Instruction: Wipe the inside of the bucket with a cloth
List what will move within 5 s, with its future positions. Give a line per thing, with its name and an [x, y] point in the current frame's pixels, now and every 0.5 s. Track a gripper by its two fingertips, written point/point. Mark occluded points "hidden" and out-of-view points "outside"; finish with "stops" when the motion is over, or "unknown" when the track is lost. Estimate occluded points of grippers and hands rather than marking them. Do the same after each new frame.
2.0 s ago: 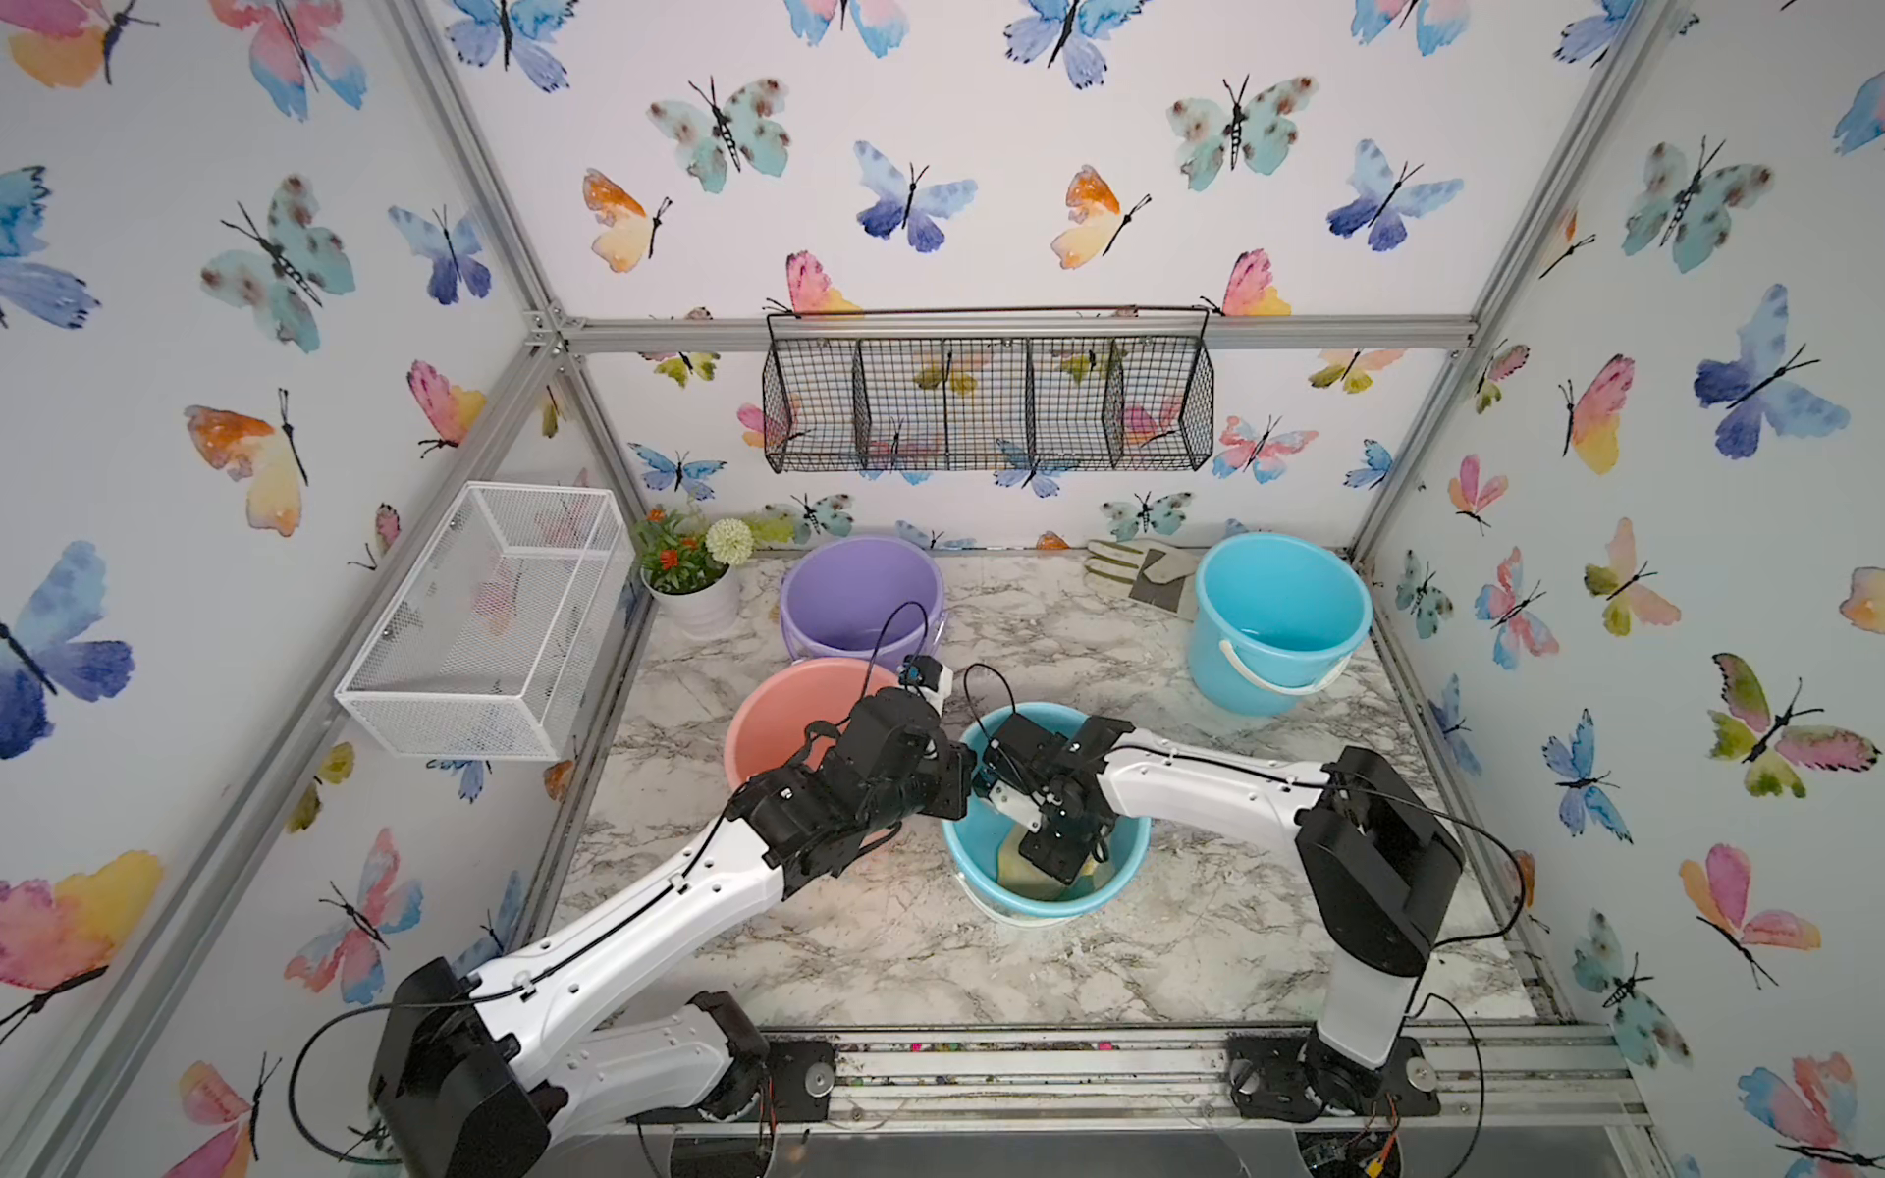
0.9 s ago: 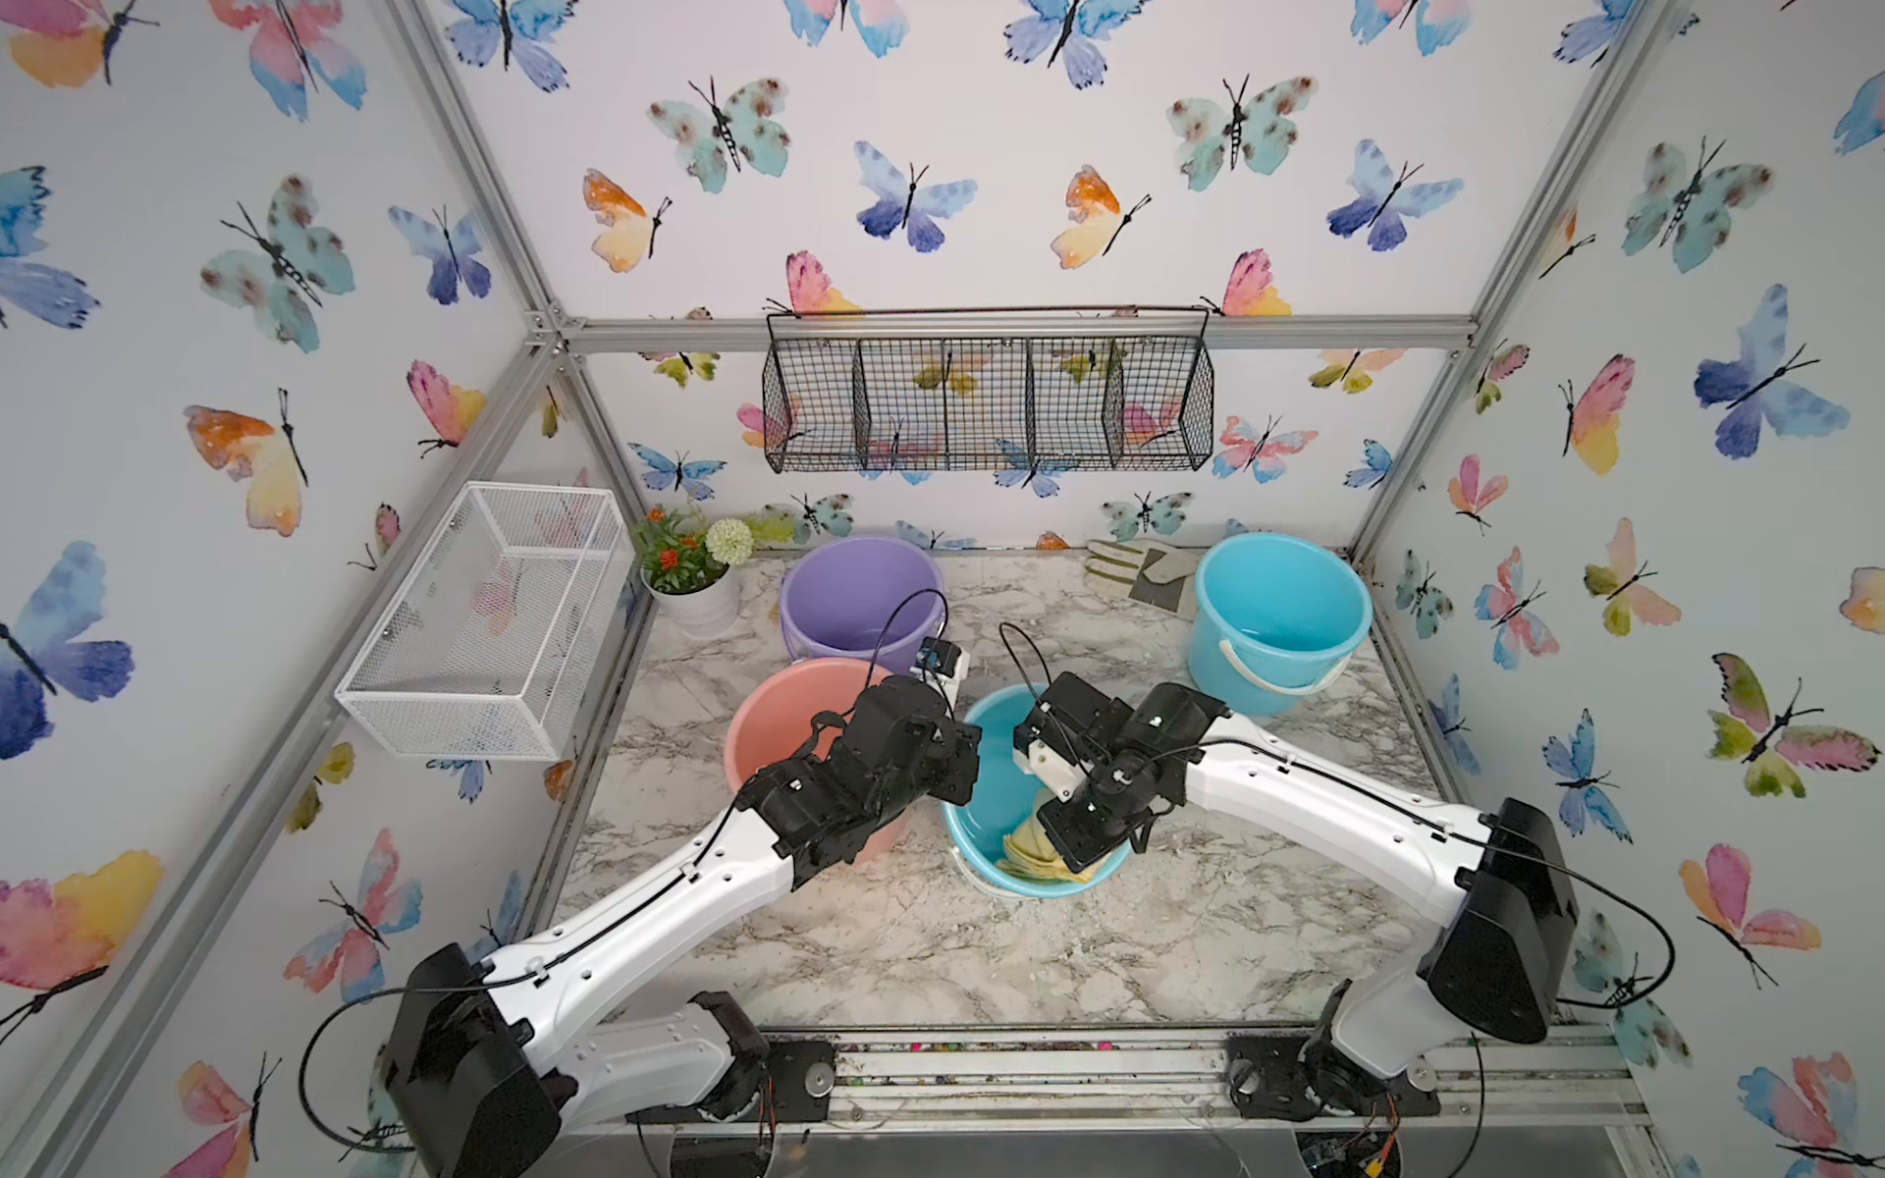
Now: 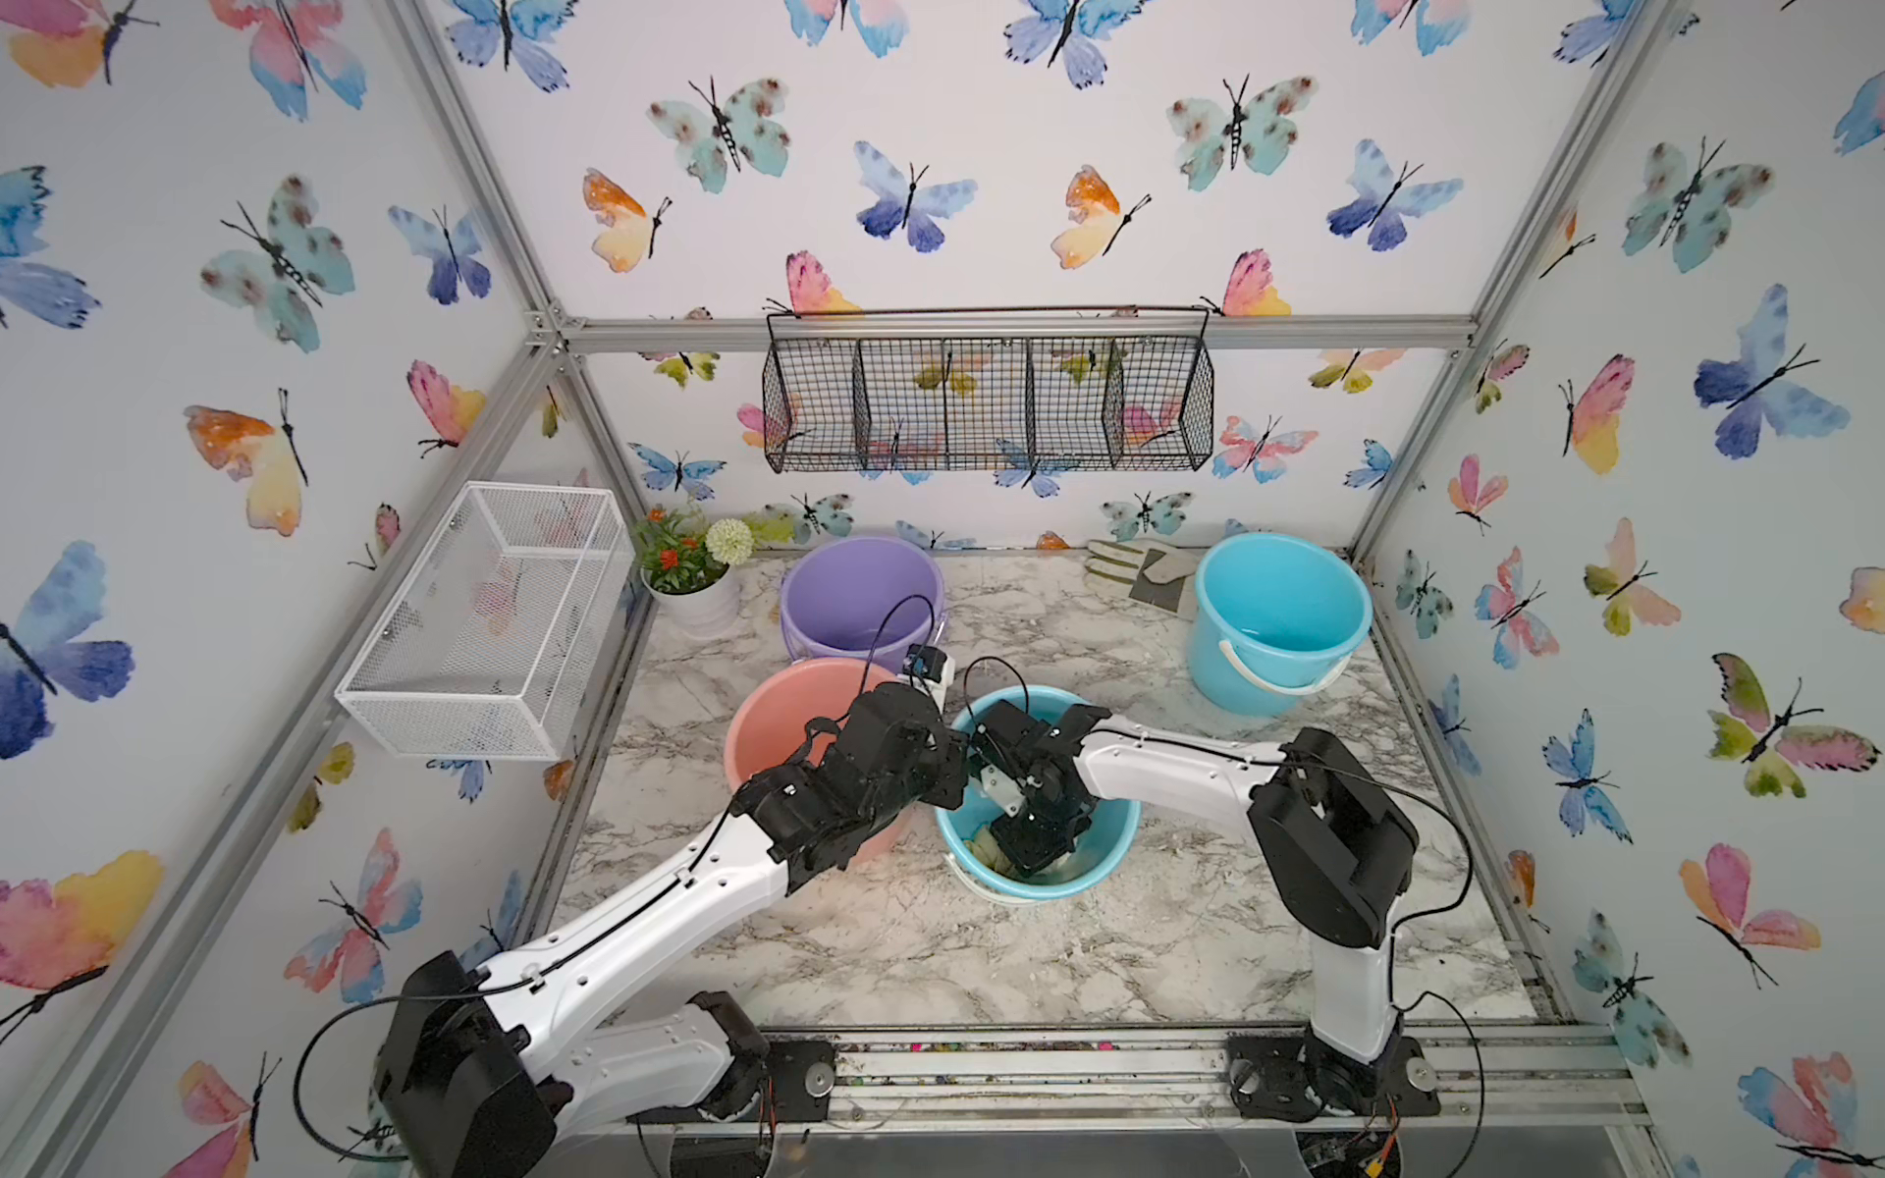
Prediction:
yellow cloth: [1025, 851] [1040, 851] [1043, 845] [1026, 850] [1009, 854] [1002, 855] [1005, 846] [1000, 835] stops
robot's right gripper: [1022, 870]/[1022, 870] [1042, 858]/[1043, 858] [1050, 861]/[1051, 860] [1005, 878]/[1006, 877] [990, 894]/[991, 894] [992, 892]/[993, 891] [992, 860]/[993, 859] [977, 851]/[978, 851] [966, 883]/[966, 883] [964, 882]/[965, 881] [969, 857]/[970, 856]

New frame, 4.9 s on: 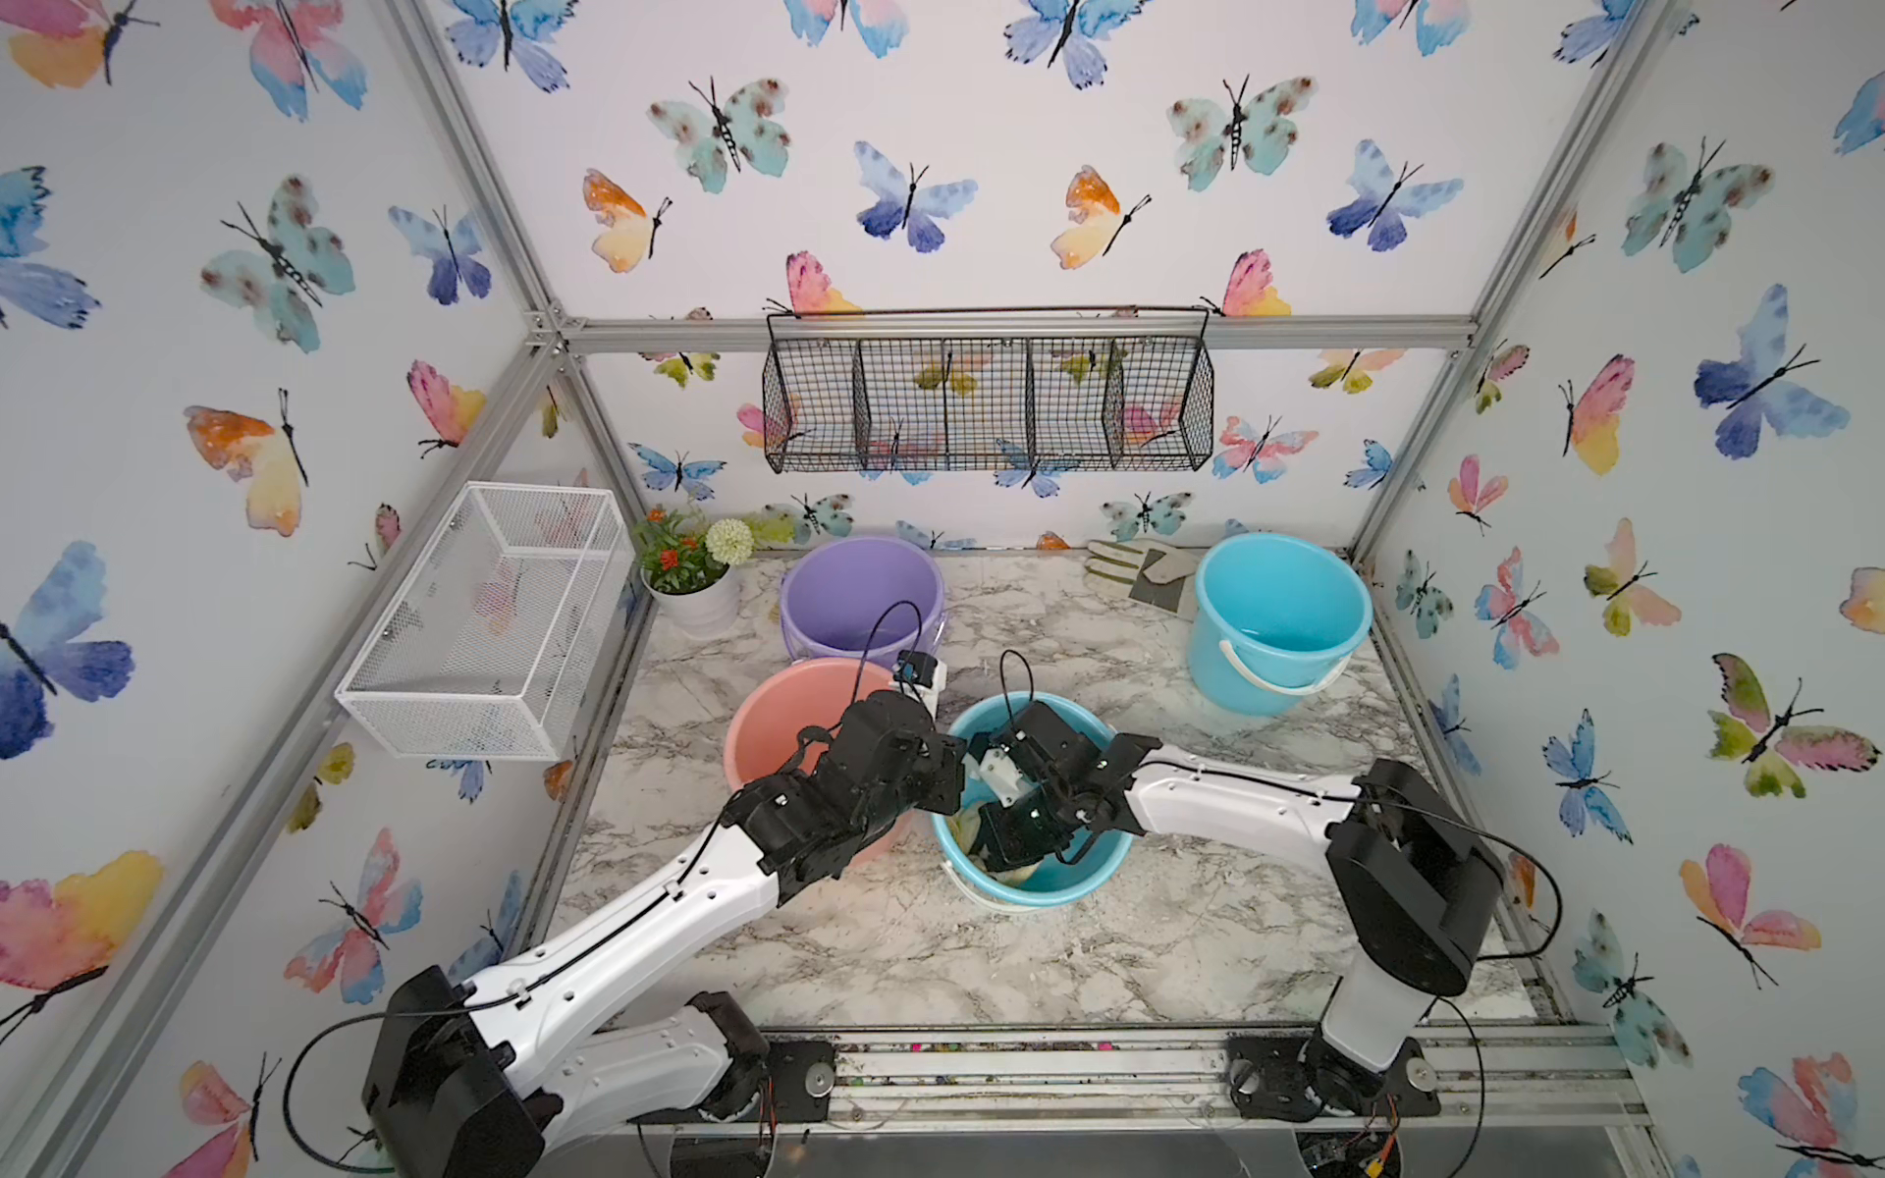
yellow cloth: [993, 842] [984, 803] [985, 795] [981, 810] [981, 817] [986, 818] [1007, 765] [1082, 816] [1054, 843] [1015, 818] [1031, 758]
robot's right gripper: [971, 863]/[972, 863] [956, 798]/[957, 797] [971, 802]/[972, 801] [966, 849]/[967, 848] [952, 853]/[953, 853] [971, 839]/[972, 839] [997, 755]/[998, 755] [1083, 751]/[1084, 750] [1100, 848]/[1101, 848] [979, 831]/[979, 831] [1020, 732]/[1022, 732]

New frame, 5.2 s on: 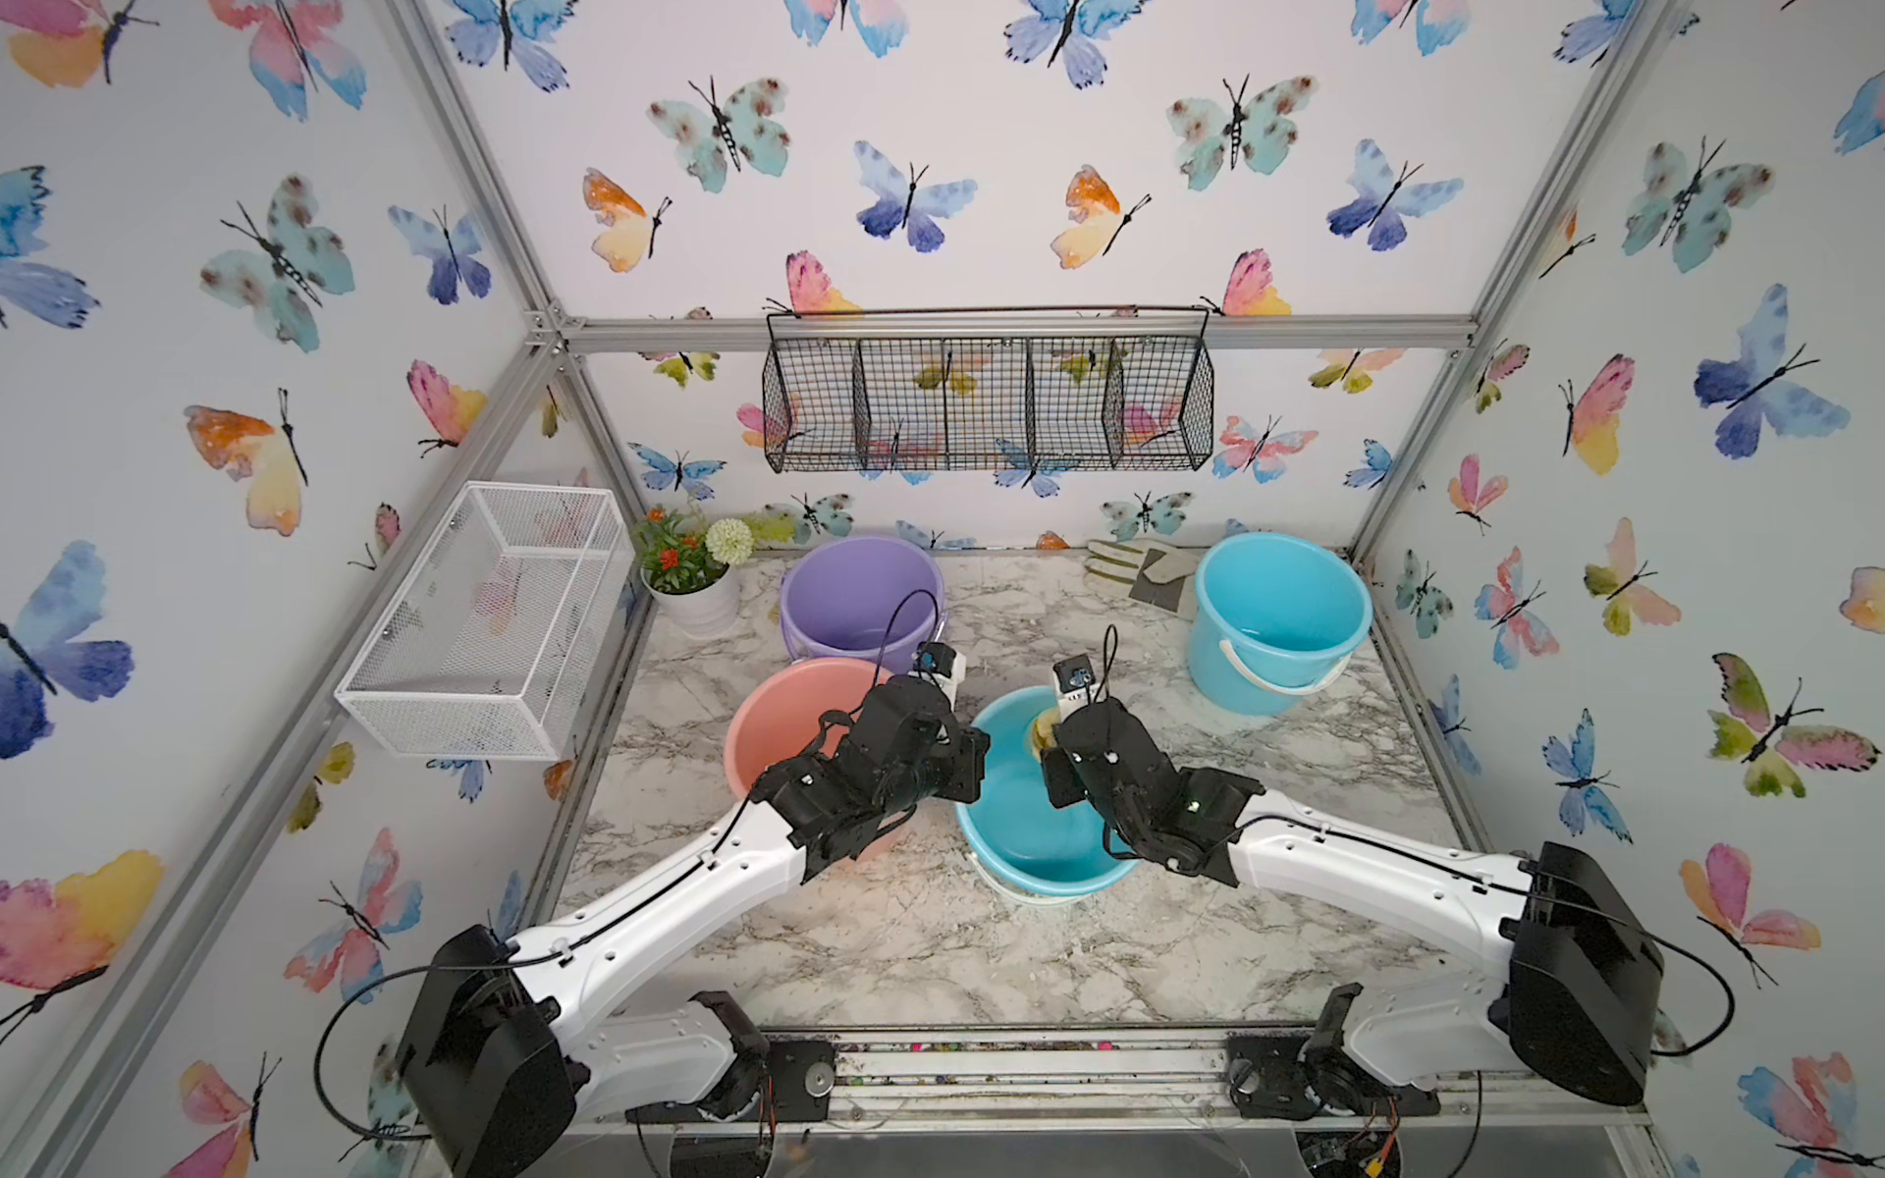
yellow cloth: [1051, 739] [1078, 842] [1049, 863] [1007, 835] [1009, 777] [1056, 781] [1065, 820] [1054, 869] [1021, 857] [1005, 817] [1019, 796]
robot's right gripper: [1060, 726]/[1061, 726] [1101, 796]/[1102, 795] [1048, 875]/[1049, 875] [977, 840]/[978, 839] [994, 763]/[995, 763] [1050, 745]/[1051, 744] [1071, 811]/[1072, 811] [1060, 890]/[1061, 889] [991, 878]/[992, 877] [993, 800]/[994, 799] [1039, 770]/[1040, 770]

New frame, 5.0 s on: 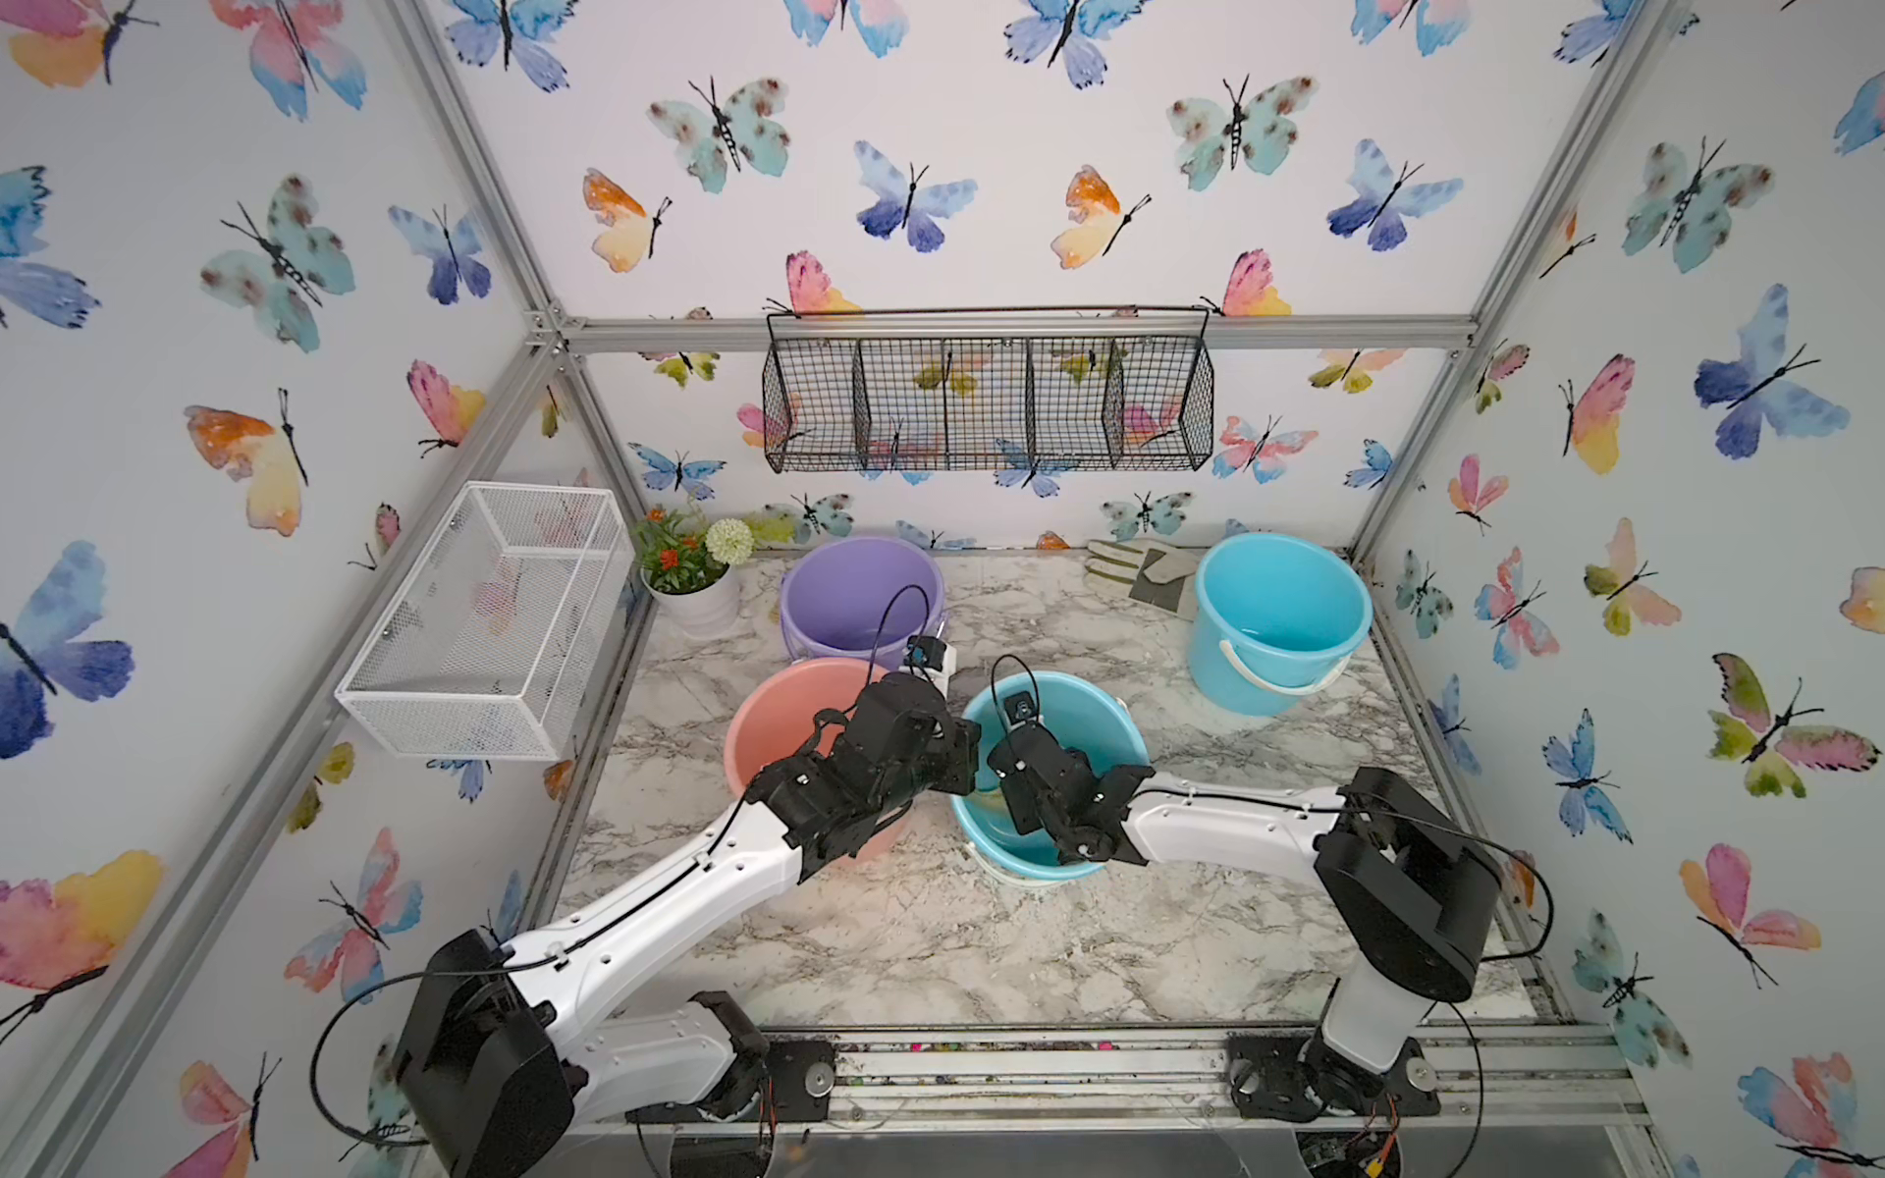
blue bucket: [1051, 777] [1051, 787] [1057, 806] [1063, 805] [1087, 789] [1095, 697] [1113, 642] [1112, 612] stops
yellow cloth: [1016, 792] [1044, 844] [1038, 851] [1045, 809] [1176, 708] [1267, 695] stops
robot's left gripper: [971, 731]/[975, 731] [974, 738]/[978, 739] [981, 747]/[984, 748] [982, 749]/[985, 750] [1004, 732]/[1007, 733] [1018, 646]/[1020, 646] [1035, 604]/[1037, 603] [1032, 570]/[1035, 569] [1023, 570]/[1032, 567] [992, 558]/[1023, 544] [971, 506]/[1006, 495]
robot's right gripper: [1034, 770]/[1035, 769] [1063, 813]/[1064, 812] [1020, 878]/[1021, 877] [1001, 813]/[1002, 813] [1177, 693]/[1178, 693] [1295, 688]/[1297, 688] [1277, 701]/[1278, 701] [1275, 701]/[1277, 701] [1265, 701]/[1267, 701] [1288, 695]/[1290, 695] [1301, 695]/[1302, 695]

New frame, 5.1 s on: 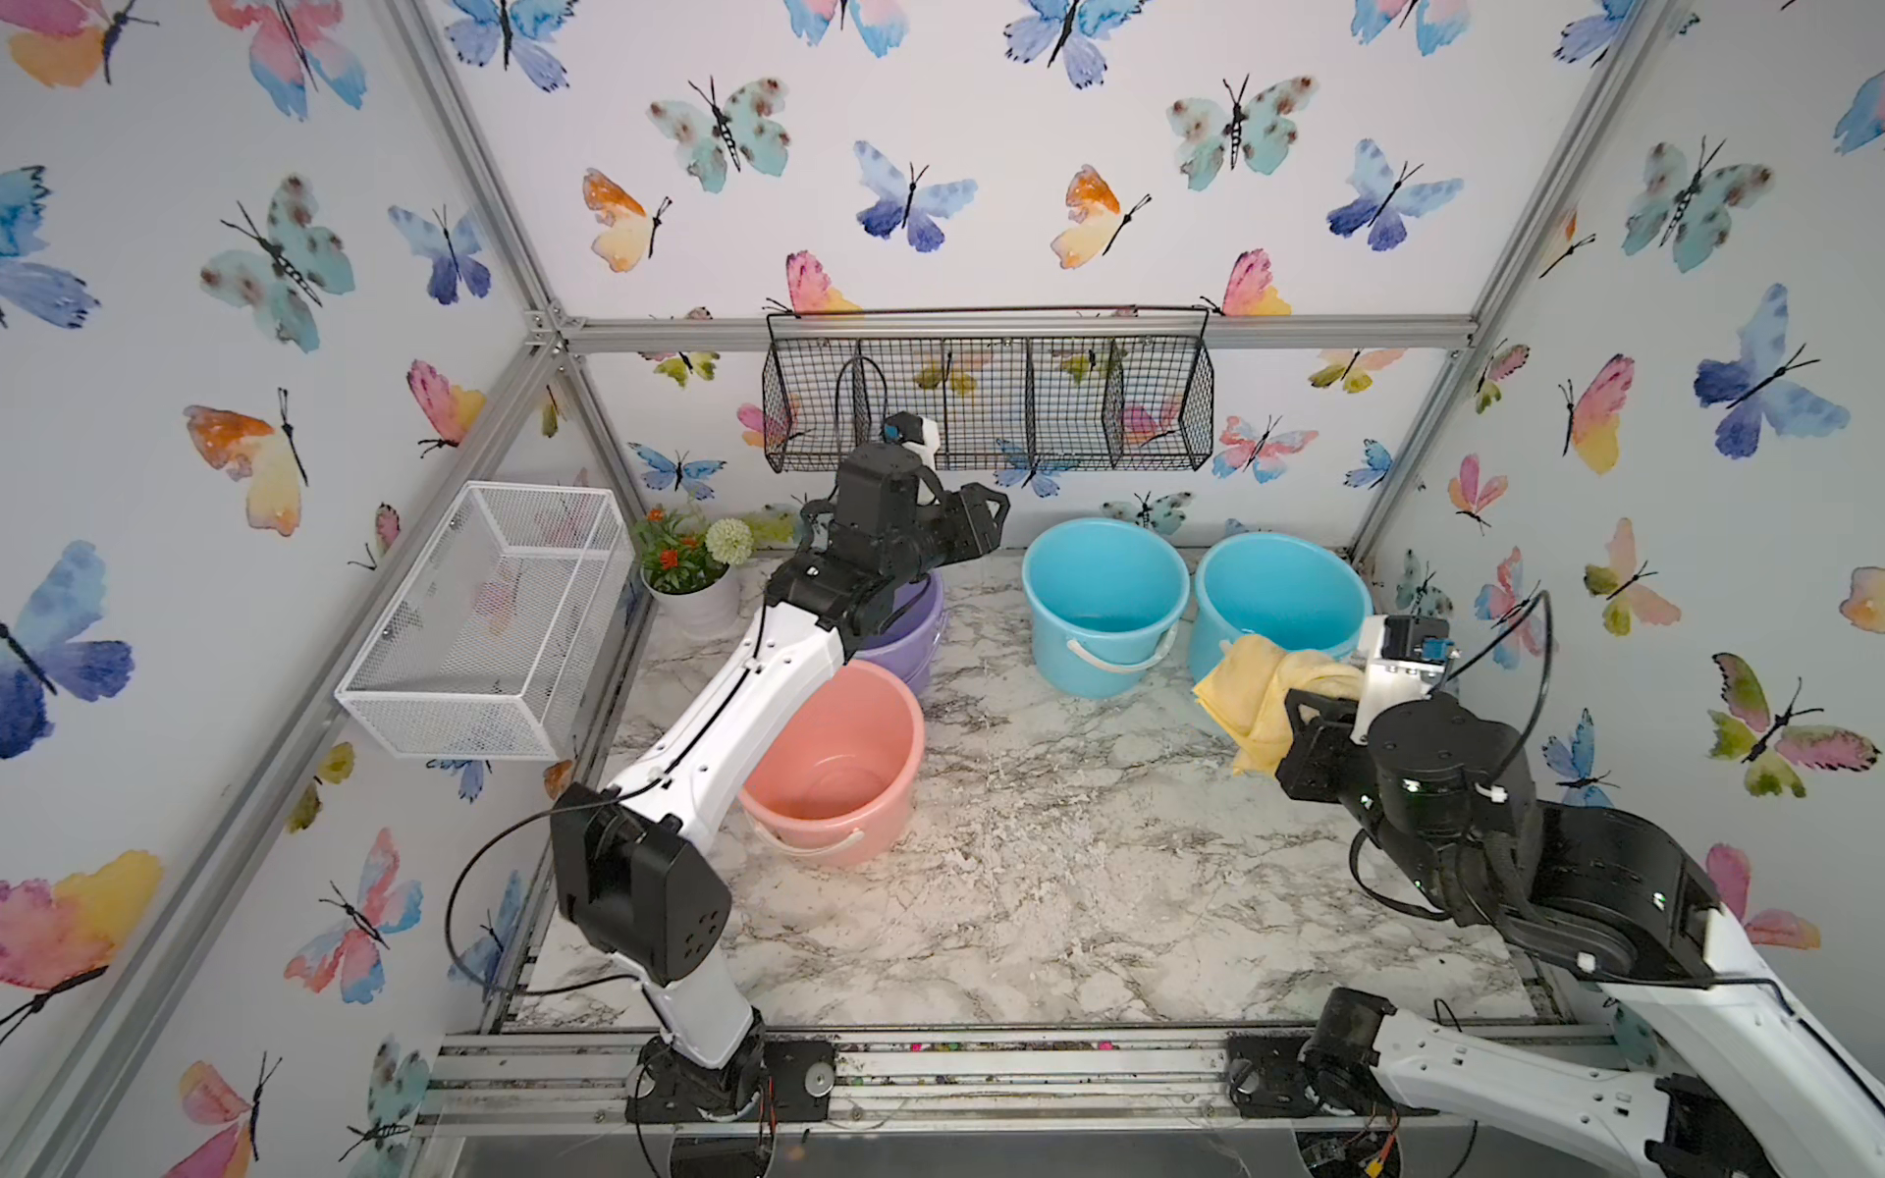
pink bucket: [825, 763] [825, 763] [825, 763] [826, 764] [832, 770] [903, 777] [997, 784] [1059, 787] [1056, 780] [1065, 778] [1058, 764]
yellow cloth: [1269, 701] [1173, 706] [1121, 704] [1113, 704] [1111, 704] [1091, 702] [1064, 700] [1043, 726] [1037, 802] [1035, 822] [1026, 802]
robot's left gripper: [963, 509]/[999, 500] [837, 628]/[876, 621] [688, 738]/[724, 722] [719, 775]/[742, 764] [741, 771]/[746, 768] [818, 779]/[824, 778] [962, 757]/[967, 757] [978, 743]/[983, 744] stops
robot's right gripper: [1284, 696]/[1286, 696] [1181, 694]/[1183, 694] [1142, 690]/[1143, 690] [1135, 692]/[1136, 692] [1131, 693]/[1132, 693] [1125, 680]/[1126, 680] [1066, 683]/[1067, 683] [1067, 693]/[1068, 692] [1044, 798]/[1045, 798] [1016, 799]/[1017, 799] [1034, 767]/[1035, 766]

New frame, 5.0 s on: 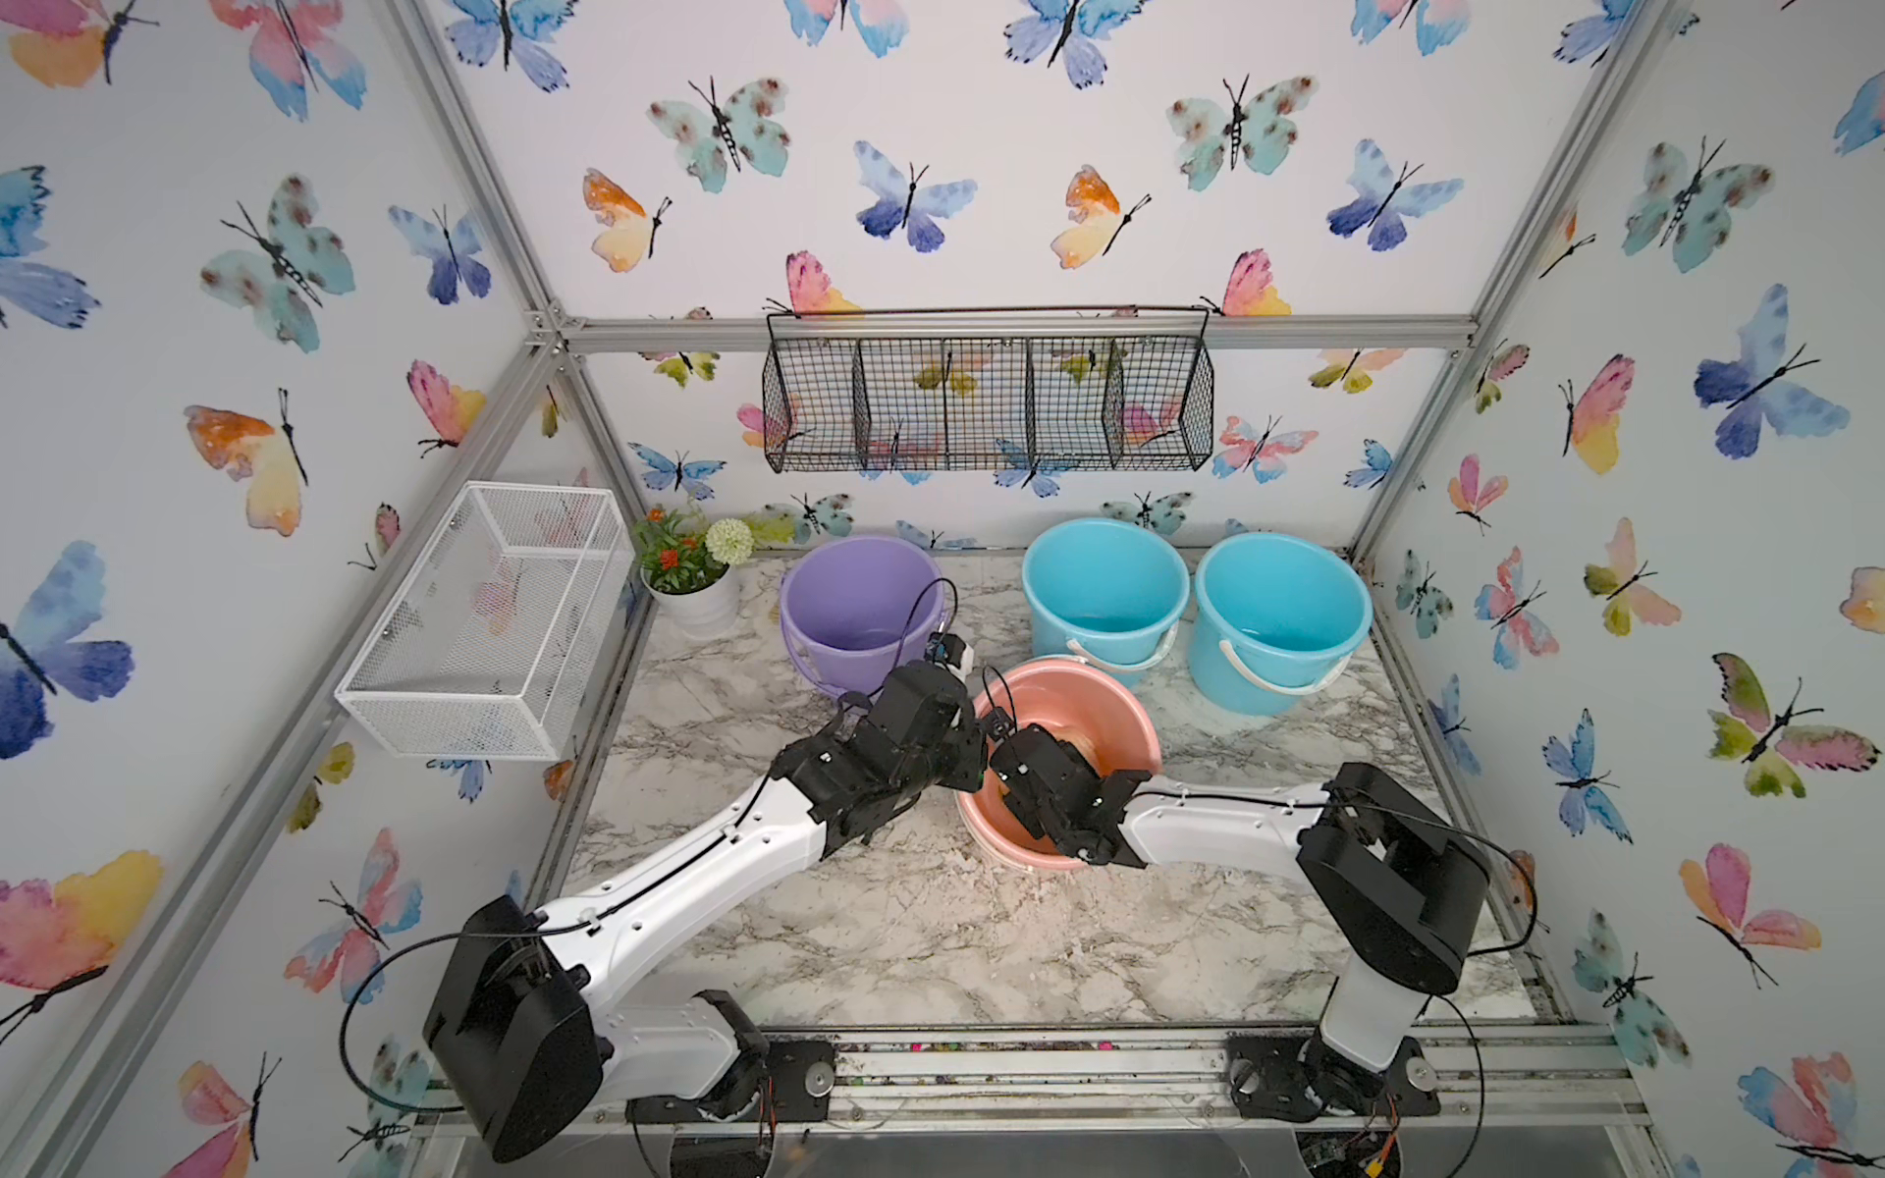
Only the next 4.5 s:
pink bucket: [1057, 763] [1059, 784] [1059, 797] [1059, 788] [1059, 782] [1062, 792] [1062, 800] [1062, 795] [1059, 772] [1053, 763]
yellow cloth: [1025, 801] [1044, 828] [1040, 849] [1016, 819] [1019, 796] [1047, 829] [1050, 849] [1025, 835] [1013, 788] [1031, 785]
robot's right gripper: [1037, 766]/[1038, 766] [1062, 814]/[1063, 813] [1014, 863]/[1015, 863] [1000, 799]/[1000, 798] [1030, 746]/[1031, 745] [1074, 768]/[1074, 767] [1050, 865]/[1051, 865] [1002, 835]/[1002, 834] [1014, 762]/[1015, 762] [1052, 738]/[1053, 738]

